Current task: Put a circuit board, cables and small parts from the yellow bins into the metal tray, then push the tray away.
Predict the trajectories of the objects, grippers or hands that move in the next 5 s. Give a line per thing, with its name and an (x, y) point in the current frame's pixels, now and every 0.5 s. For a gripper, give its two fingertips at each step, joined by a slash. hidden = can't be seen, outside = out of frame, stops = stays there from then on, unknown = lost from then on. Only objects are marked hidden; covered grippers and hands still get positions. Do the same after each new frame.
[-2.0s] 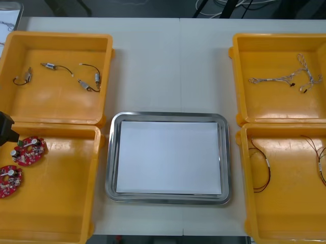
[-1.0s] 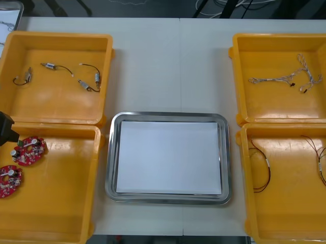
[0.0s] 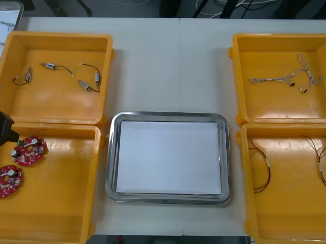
robot's left gripper: (16, 139)/outside (16, 139)/outside (16, 139)/outside (16, 139)/outside (16, 139)/outside (16, 141)/outside (22, 151)/(2, 152) (20, 164)/(1, 165) (16, 164)/outside (19, 177)/(2, 177) (19, 173)/(3, 173)
robot's right gripper: outside outside outside outside outside outside outside outside (323, 157)/outside (321, 164)/outside (313, 163)/outside

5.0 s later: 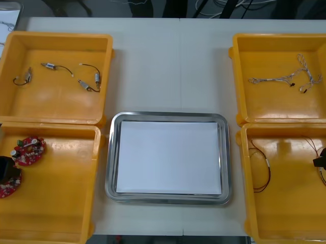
red round circuit board: (7, 181) (7, 181) (7, 181) (7, 181) (6, 180) (13, 179) (22, 181) (28, 185) (34, 189) (36, 191) (38, 191)
multicolored wire harness: (320, 164) (320, 164) (320, 164) (320, 164) (320, 164) (320, 164) (321, 159) (322, 146) (324, 133) (322, 132) (314, 137)
robot's left gripper: (19, 173)/(3, 173) (21, 172)/(4, 172) (22, 170)/(5, 170) (23, 173)/(7, 173) (18, 173)/(13, 173) (24, 176)/(18, 176) (41, 174)/(36, 173) (45, 184)/(40, 183) (48, 184)/(43, 183) (54, 186)/(40, 182) (55, 185)/(40, 182)
robot's right gripper: (313, 163)/outside (307, 164)/(322, 163) (307, 167)/(322, 167) (307, 167)/(323, 167) (307, 164)/(322, 164) (306, 165)/(321, 164) (313, 165)/(314, 165) (324, 162)/(324, 162) outside outside outside

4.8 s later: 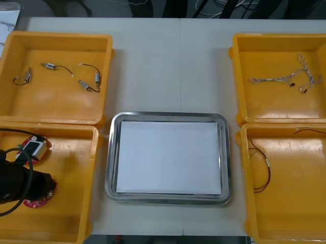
red round circuit board: (38, 191) (38, 191) (38, 191) (38, 191) (38, 191) (38, 191) (38, 191) (37, 191) (36, 192) (35, 187) (35, 175)
multicolored wire harness: (321, 133) (304, 143) (269, 154) (259, 156) (260, 156) (260, 159) (262, 160) stops
robot's left gripper: (55, 186)/(40, 182) (46, 183)/(30, 180) (31, 172)/(13, 170) (31, 173)/(13, 174) (33, 171)/(16, 173) (39, 173)/(22, 175) (41, 176)/(24, 177) (33, 175)/(32, 175) (33, 175)/(32, 175) (27, 173)/(26, 173) (24, 163)/(23, 163)
robot's right gripper: outside (303, 146)/(304, 146) (270, 156)/(270, 155) (259, 158)/(259, 158) (259, 158)/(259, 158) (260, 160)/(260, 160) (262, 162)/(262, 161) stops

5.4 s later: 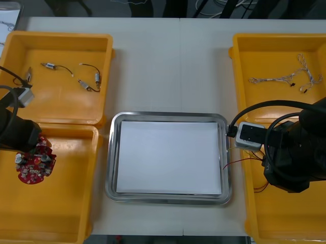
red round circuit board: (36, 164) (75, 155) (117, 163) (133, 171) (140, 176) stops
multicolored wire harness: (264, 161) (264, 161) (264, 160) (264, 160) (264, 160) (263, 160) (256, 159) (232, 160) (211, 164) (202, 167) (198, 172)
robot's left gripper: (34, 146)/(33, 146) (69, 137)/(68, 137) (115, 145)/(114, 145) (135, 158)/(134, 158) (137, 160)/(135, 159) (145, 161)/(128, 159) (134, 147)/(116, 148) (106, 126)/(87, 129) (84, 109)/(65, 113) (70, 105)/(51, 108) (66, 98)/(47, 103)
robot's right gripper: (264, 162)/(264, 162) (264, 162)/(264, 162) (264, 162)/(264, 162) (264, 162)/(264, 162) (264, 162)/(264, 162) (264, 162)/(264, 162) (259, 161)/(259, 161) (232, 163)/(232, 163) (207, 165)/(207, 164) (197, 165)/(197, 165) (199, 176)/(199, 176)

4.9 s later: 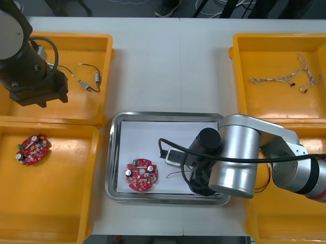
small metal solenoid with black lead: (87, 86) (87, 86) (87, 86) (87, 86) (87, 86) (87, 87) (87, 89) (86, 90) (83, 91) (72, 92) (71, 93)
robot's left gripper: (65, 101)/(47, 106) (65, 90)/(48, 96) (75, 82)/(58, 89) (80, 80)/(65, 87) (87, 82)/(74, 91) (88, 84)/(76, 92) (90, 87)/(77, 95) (86, 90)/(82, 92) (87, 91)/(83, 93) (69, 90)/(64, 93) (74, 90)/(68, 91)
robot's right gripper: (198, 175)/(198, 174) (195, 180)/(198, 171) (195, 182)/(200, 166) (202, 175)/(209, 159) (198, 135)/(208, 119) (236, 106)/(248, 93) (267, 84)/(283, 75) (289, 78)/(308, 73) (295, 67)/(314, 64) (289, 63)/(308, 63) (282, 60)/(300, 64)

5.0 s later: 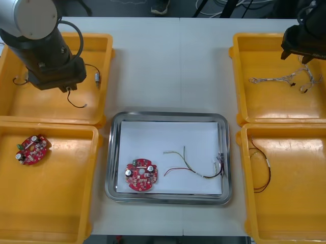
small metal solenoid with black lead: (71, 93) (104, 100) (131, 126) (135, 143) stops
robot's left gripper: (74, 90)/(68, 91) (112, 93)/(105, 94) (135, 119)/(129, 119) (140, 137)/(135, 137) (143, 142)/(138, 142) (143, 142)/(132, 141) (145, 140)/(128, 140) (119, 122)/(101, 124) (85, 99)/(66, 101) (71, 84)/(53, 88) (57, 75)/(40, 78)
robot's right gripper: (282, 60)/(300, 64) (278, 59)/(293, 68) (274, 66)/(285, 77) (272, 67)/(282, 79) (270, 72)/(277, 85) (265, 77)/(271, 89) (261, 78)/(266, 91) (262, 78)/(267, 91) (263, 80)/(266, 90) (264, 84)/(264, 84) (275, 78)/(275, 78)

